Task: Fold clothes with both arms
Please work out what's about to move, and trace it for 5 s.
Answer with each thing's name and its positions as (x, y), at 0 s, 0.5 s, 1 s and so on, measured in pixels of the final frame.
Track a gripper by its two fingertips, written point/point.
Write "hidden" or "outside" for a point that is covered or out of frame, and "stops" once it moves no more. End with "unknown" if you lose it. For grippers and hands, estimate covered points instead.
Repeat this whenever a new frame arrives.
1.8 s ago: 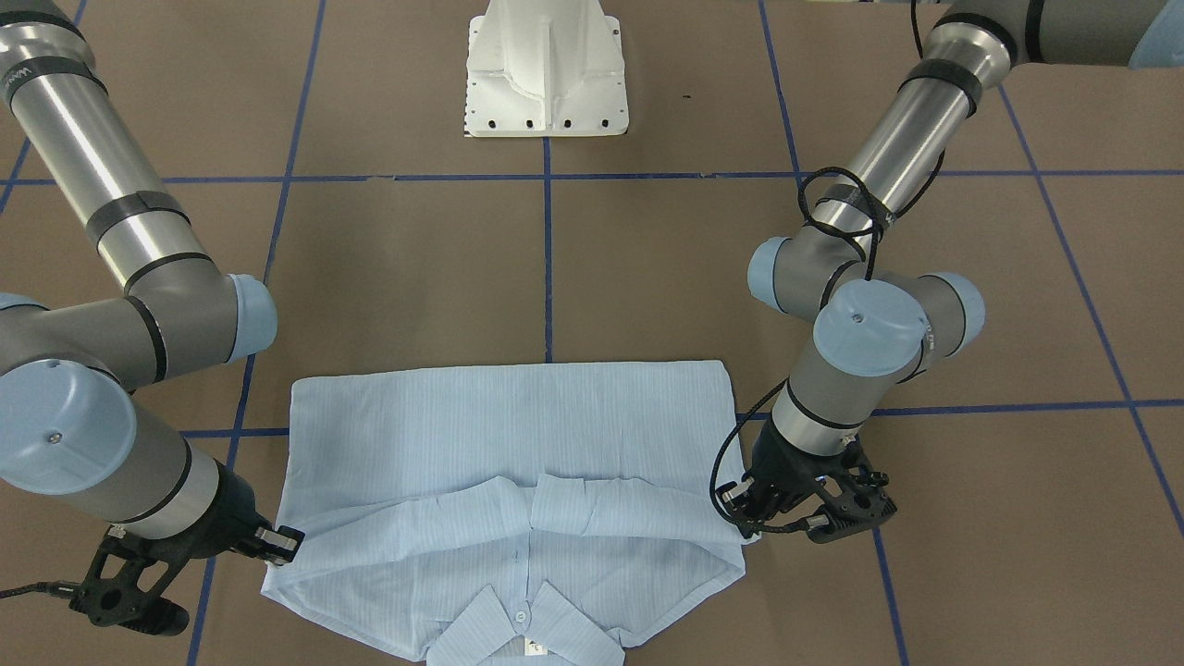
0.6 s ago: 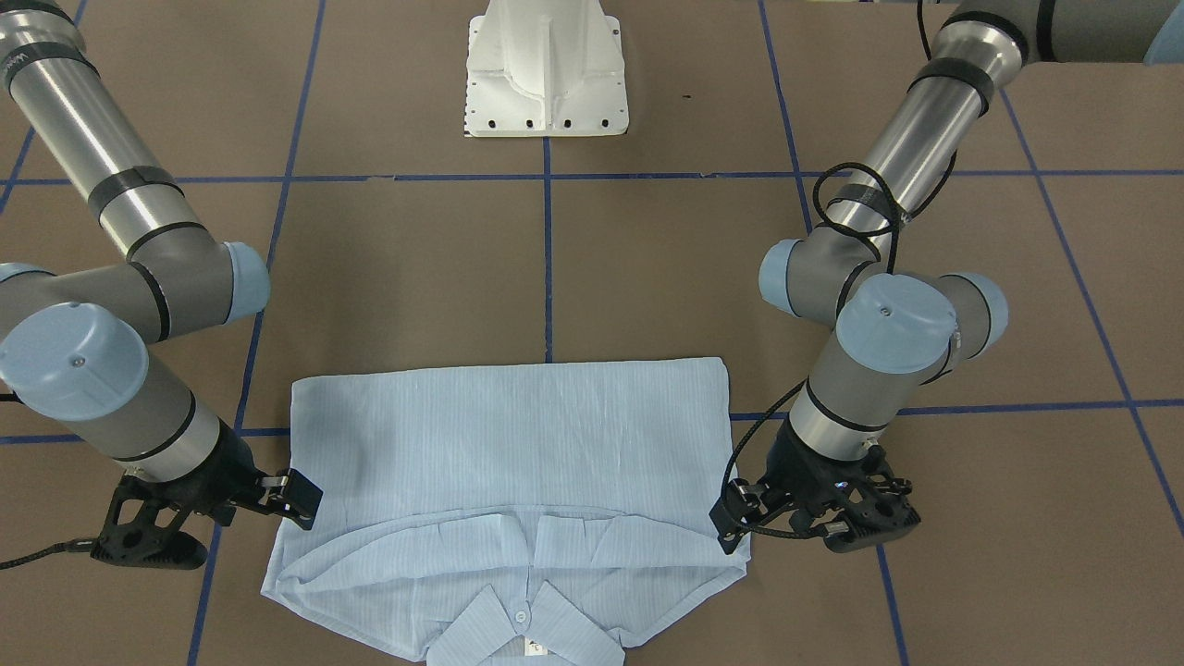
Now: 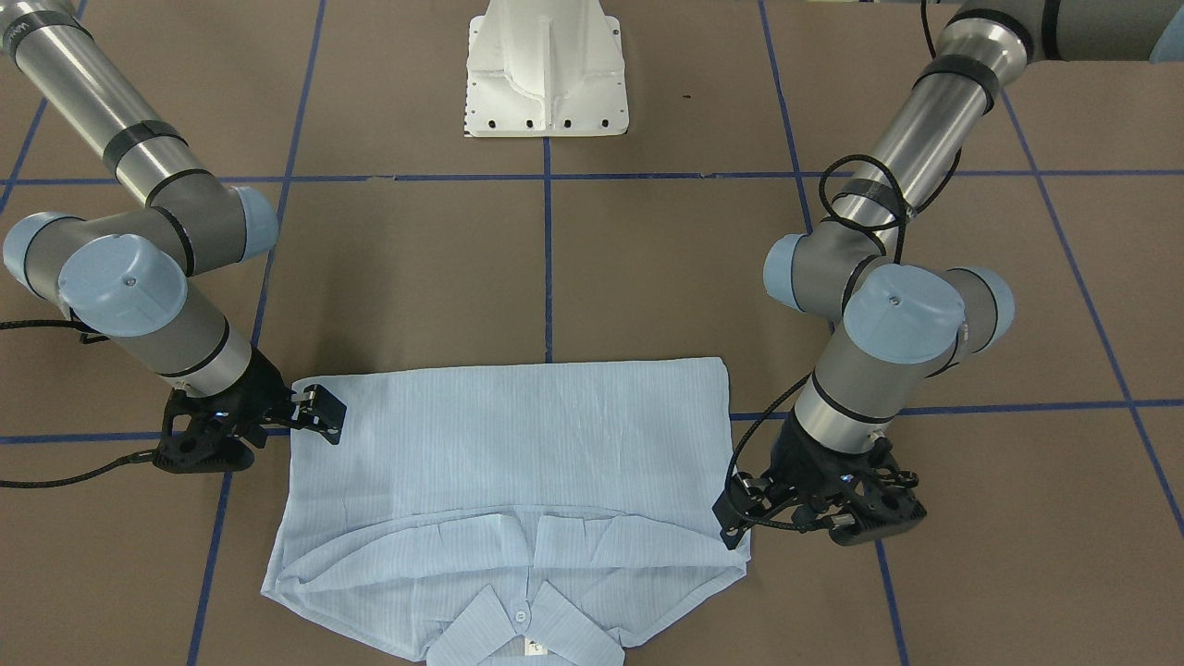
light blue collared shirt: (509, 501) (509, 501) (509, 501) (509, 501) (506, 499) (458, 465) (420, 404) (401, 343) (398, 295) (396, 274) (396, 274)
robot's left gripper: (794, 531)/(727, 544) (794, 529)/(728, 543) (792, 529)/(725, 541) (793, 528)/(727, 541) (795, 528)/(729, 541) (798, 523)/(732, 535) (798, 514)/(733, 525) (791, 498)/(727, 509) (774, 482)/(709, 490) (729, 411)/(665, 417) (648, 319)/(589, 331)
robot's right gripper: (337, 440)/(269, 443) (341, 421)/(277, 425) (337, 406)/(281, 410) (333, 403)/(296, 406) (313, 397)/(311, 397) (286, 339)/(286, 339) (277, 210)/(276, 210) (326, 94)/(326, 94) (358, 61)/(347, 70) (382, 80)/(338, 125) (366, 125)/(316, 172)

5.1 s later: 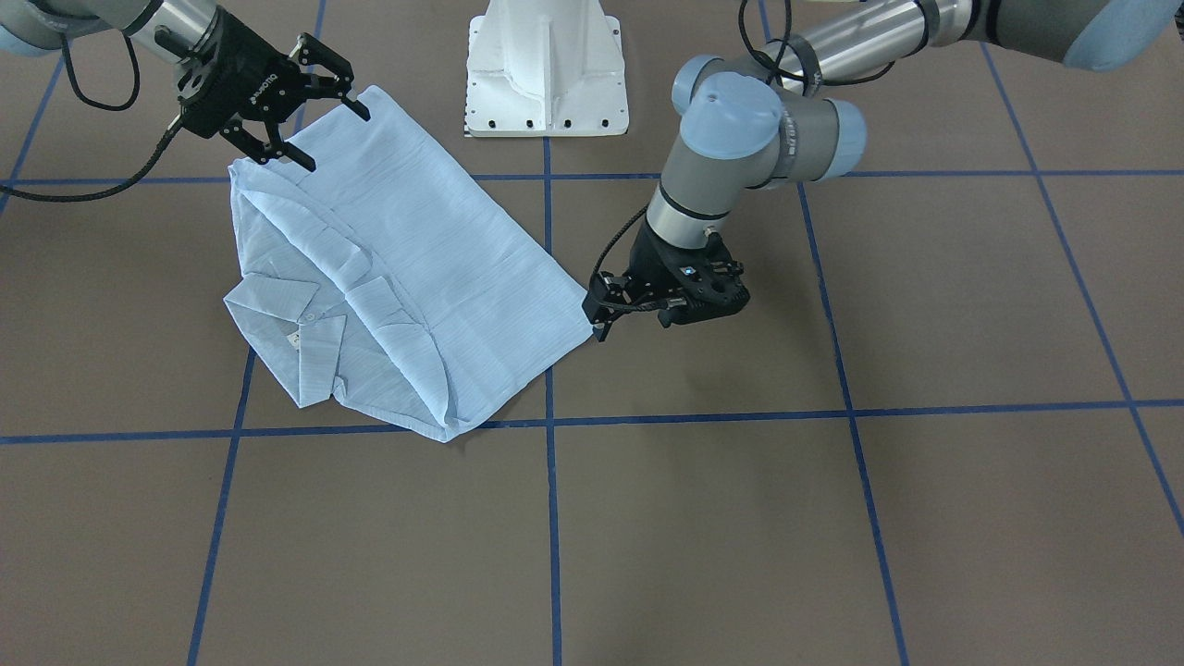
light blue collared shirt: (396, 274) (396, 274) (396, 274) (399, 277) (406, 283) (420, 298) (461, 342) (488, 373) (501, 391) (507, 400) (507, 400)
robot's left gripper: (640, 314)/(582, 325) (616, 314)/(563, 326) (606, 318)/(567, 327) (602, 317)/(568, 325) (580, 320)/(580, 320) (613, 363)/(613, 363) (631, 453)/(631, 453) (651, 545)/(651, 545) (646, 572)/(646, 572) (655, 574)/(640, 575) (716, 564)/(645, 566)
robot's right gripper: (365, 130)/(315, 176) (363, 146)/(312, 191) (360, 150)/(308, 195) (358, 154)/(305, 198) (353, 158)/(299, 201) (346, 163)/(292, 205) (342, 165)/(287, 208) (339, 167)/(284, 209) (338, 172)/(283, 213) (338, 177)/(283, 217) (354, 207)/(295, 242)

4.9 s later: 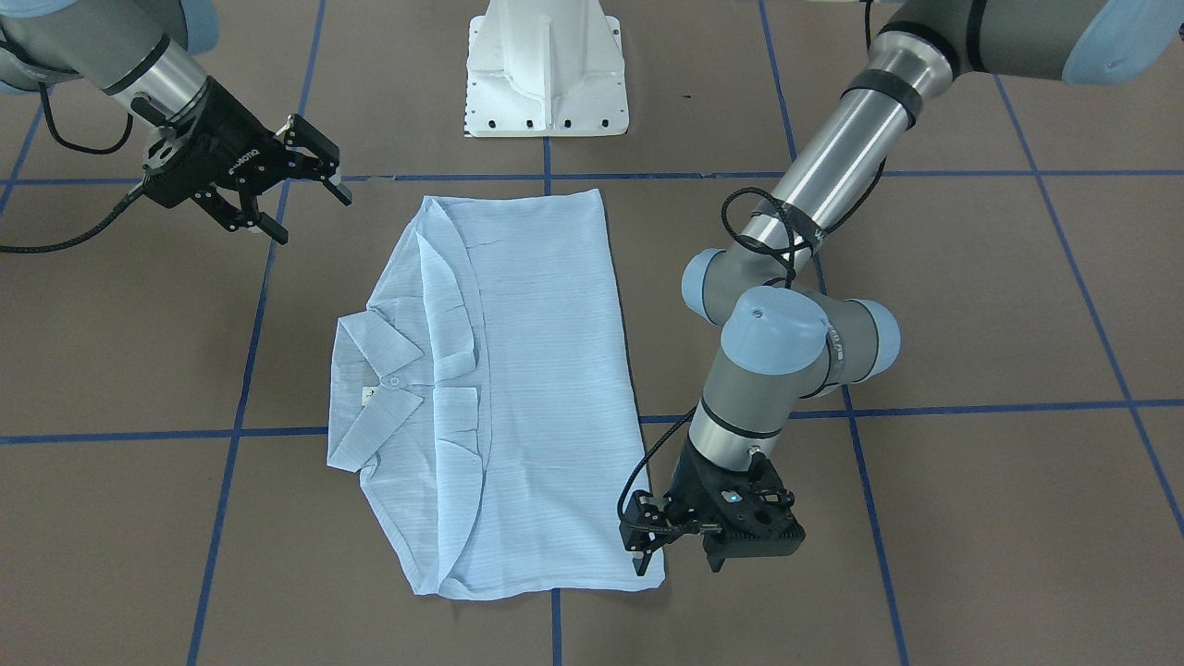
robot's left gripper: (703, 571)/(637, 573) (777, 505)/(705, 501) (818, 399)/(746, 389) (819, 356)/(746, 344) (817, 357)/(744, 345) (815, 357)/(742, 345) (812, 357)/(739, 344) (807, 355)/(733, 341) (795, 352)/(721, 337) (792, 351)/(718, 336) (730, 306)/(666, 298)
robot's right gripper: (349, 202)/(290, 238) (403, 223)/(338, 251) (466, 217)/(401, 237) (479, 223)/(419, 237) (471, 228)/(413, 241) (463, 230)/(406, 243) (456, 236)/(398, 248) (425, 254)/(365, 266) (340, 261)/(274, 271) (361, 264)/(291, 279) (382, 245)/(311, 263)

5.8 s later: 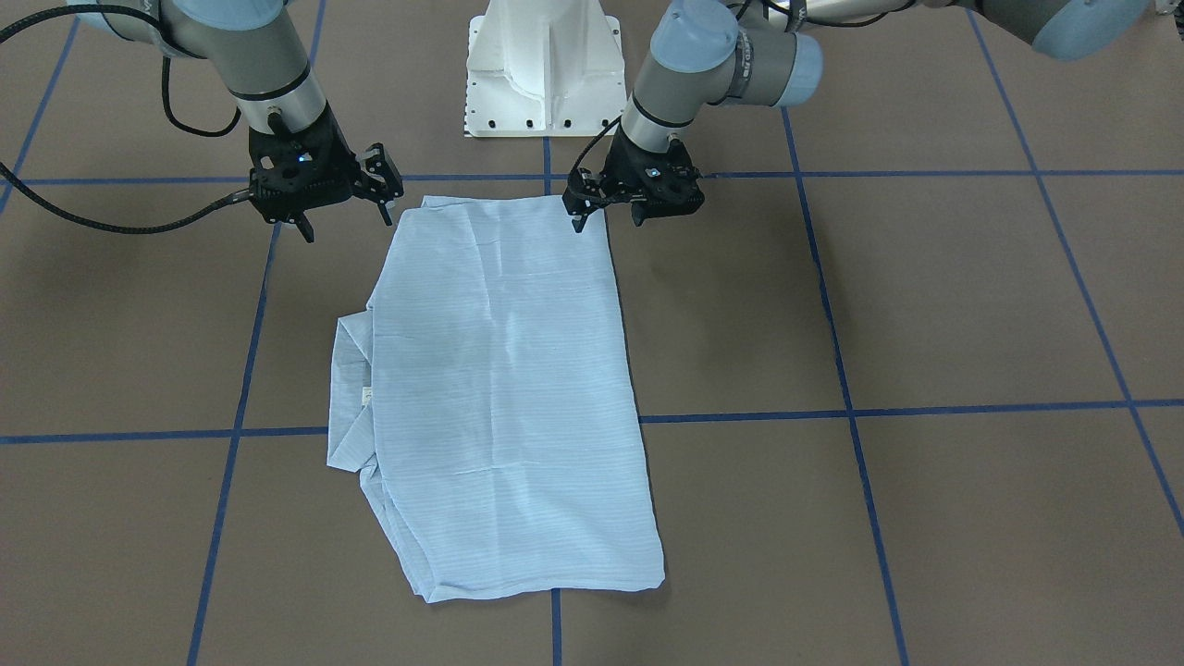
robot's left gripper: (632, 227)/(577, 231) (618, 205)/(565, 211) (611, 206)/(566, 211) (603, 204)/(565, 208) (602, 205)/(566, 209) (602, 207)/(569, 211) (600, 207)/(570, 211) (598, 210)/(573, 213) (589, 210)/(580, 211) stops
robot's right gripper: (387, 222)/(316, 238) (389, 220)/(318, 235) (390, 220)/(319, 234) (389, 221)/(317, 234) (389, 221)/(317, 235) (389, 219)/(317, 233) (388, 219)/(316, 233) (387, 219)/(316, 233) (387, 219)/(315, 233) (389, 211)/(317, 223) (433, 195)/(369, 193)

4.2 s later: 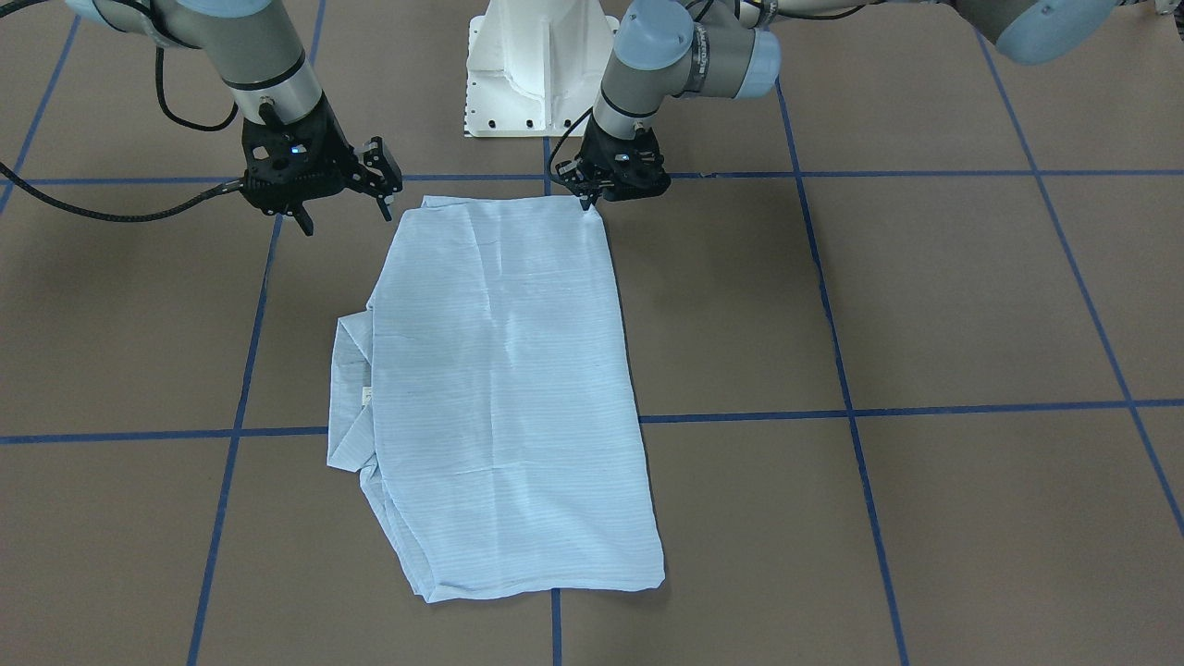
robot's right gripper: (387, 216)/(315, 231) (404, 204)/(334, 210) (451, 192)/(391, 183) (461, 202)/(409, 181) (454, 216)/(407, 189) (459, 221)/(414, 193) stops

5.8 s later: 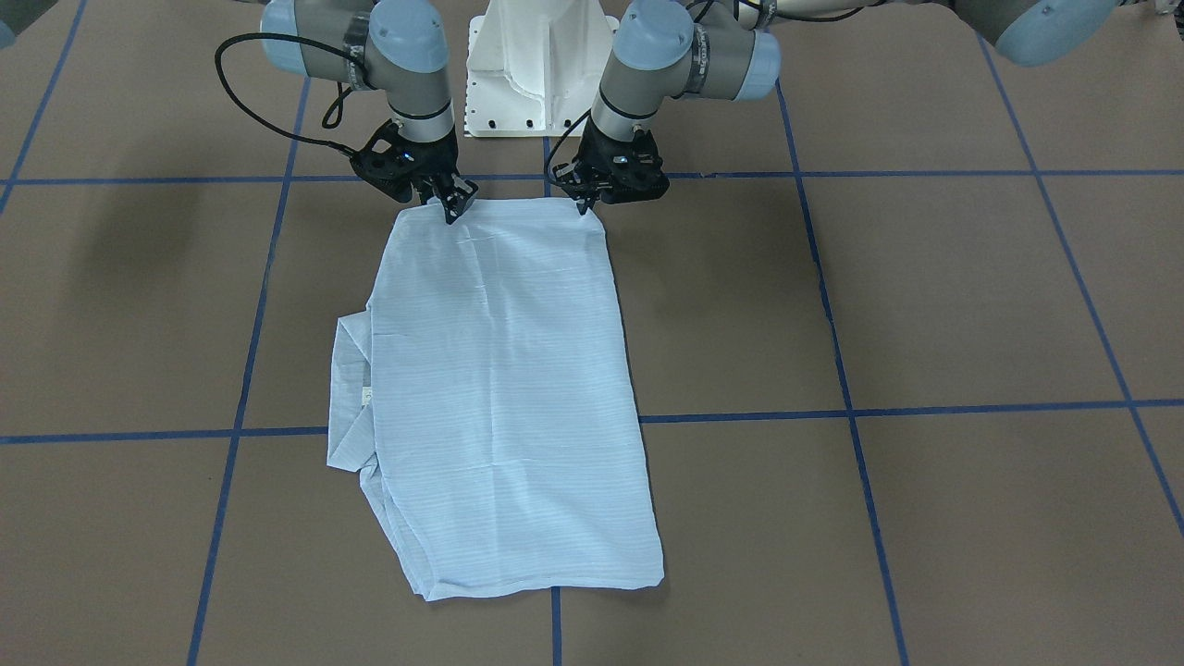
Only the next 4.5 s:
light blue collared shirt: (505, 400) (503, 400) (503, 398) (502, 396) (502, 391) (509, 334) (516, 278) (521, 246) (521, 254) (520, 287)
robot's left gripper: (581, 213)/(580, 213) (581, 214)/(581, 214) (581, 214)/(581, 214) (578, 211)/(578, 211) (572, 190)/(572, 190) (576, 152)/(576, 152) (590, 90)/(589, 90) (609, 49)/(609, 49) (606, 89)/(606, 89) (625, 167)/(625, 167)
robot's right gripper: (453, 219)/(429, 204) (449, 218)/(433, 208) (445, 215)/(439, 211) (447, 206)/(447, 206) (454, 195)/(453, 195) (468, 160)/(468, 160) (483, 94)/(482, 94) (484, 47)/(483, 47) (478, 102)/(477, 102) (473, 177)/(472, 177)

